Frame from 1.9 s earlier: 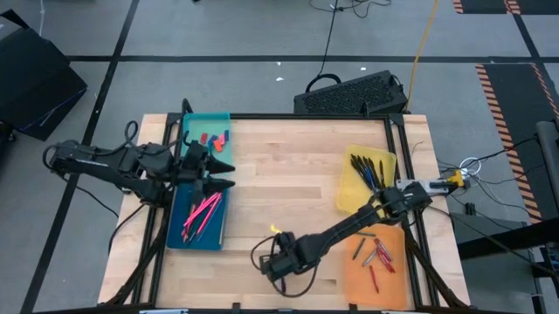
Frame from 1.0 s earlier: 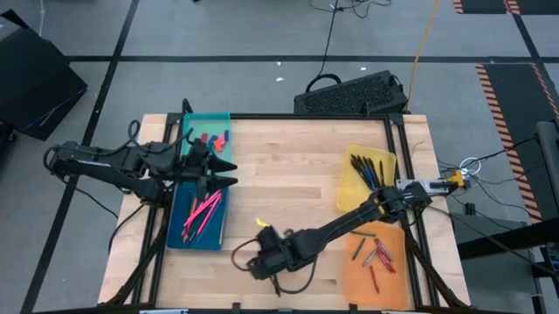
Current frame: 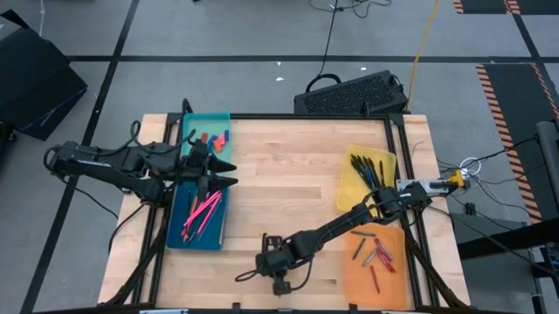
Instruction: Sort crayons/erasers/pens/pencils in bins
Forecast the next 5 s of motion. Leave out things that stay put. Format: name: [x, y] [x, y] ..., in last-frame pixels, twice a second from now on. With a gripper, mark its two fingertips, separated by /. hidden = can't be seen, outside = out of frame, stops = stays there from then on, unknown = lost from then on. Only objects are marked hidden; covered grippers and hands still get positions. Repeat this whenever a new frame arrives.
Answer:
black pen: [278, 279] [286, 277] [286, 277] [286, 277] [285, 279] [312, 245] [339, 211] [361, 184] [360, 187] stops
robot's left gripper: [237, 168]/[238, 180] [237, 168]/[238, 181] [235, 172]/[237, 185] [234, 175]/[235, 189] [234, 175]/[235, 188] [233, 169]/[237, 181] [235, 158]/[238, 170] [229, 137]/[237, 148] [233, 134]/[239, 145] [227, 128]/[234, 141] [227, 126]/[234, 138]
robot's right gripper: [268, 273]/[268, 273] [287, 258]/[287, 258] [287, 274]/[285, 271] [289, 275]/[281, 271] [291, 269]/[287, 267] [292, 265]/[291, 264] [338, 199]/[339, 198] [369, 186]/[370, 186] [361, 182]/[366, 181] [332, 169]/[333, 163] [334, 167]/[334, 162]

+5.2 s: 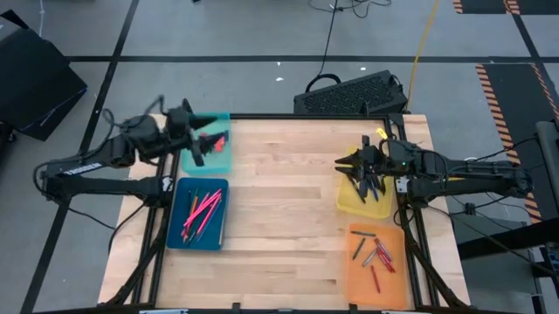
red crayon: [376, 279] [376, 279] [376, 279] [376, 279] [376, 279] [377, 279] [380, 278] [384, 277] stops
robot's left gripper: [219, 119]/[226, 133] [203, 107]/[212, 125] [215, 125]/[218, 144] [219, 147]/[220, 168] [188, 152]/[186, 171] [206, 159]/[206, 176] [214, 167]/[213, 184] [220, 174]/[220, 191] stops
robot's right gripper: [334, 167]/[335, 162] [334, 168]/[334, 163] [334, 177]/[335, 173] [346, 206]/[343, 201] [390, 192]/[387, 187] [409, 173]/[406, 167] [387, 188]/[384, 183] [358, 197]/[356, 192] [350, 201]/[349, 196] stops

